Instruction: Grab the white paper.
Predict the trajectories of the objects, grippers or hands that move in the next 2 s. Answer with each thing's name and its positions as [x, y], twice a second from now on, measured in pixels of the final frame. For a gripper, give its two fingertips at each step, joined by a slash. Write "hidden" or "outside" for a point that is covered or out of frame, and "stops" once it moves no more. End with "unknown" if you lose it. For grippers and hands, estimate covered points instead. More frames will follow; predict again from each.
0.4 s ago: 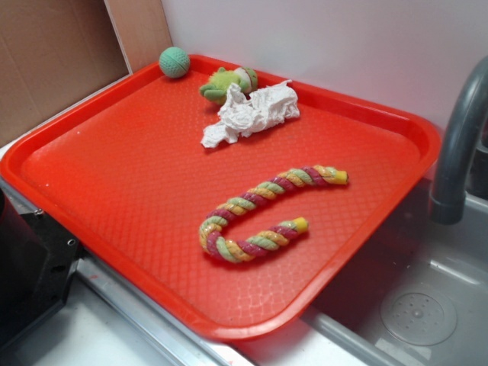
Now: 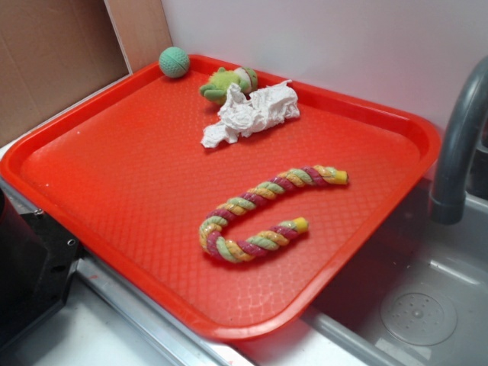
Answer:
crumpled white paper: [252, 113] [252, 113] [257, 107] [225, 99] [141, 69]
robot's right gripper: outside [124, 53]/[180, 73] [224, 112]/[269, 129] [205, 119]/[226, 128] [109, 32]/[120, 33]

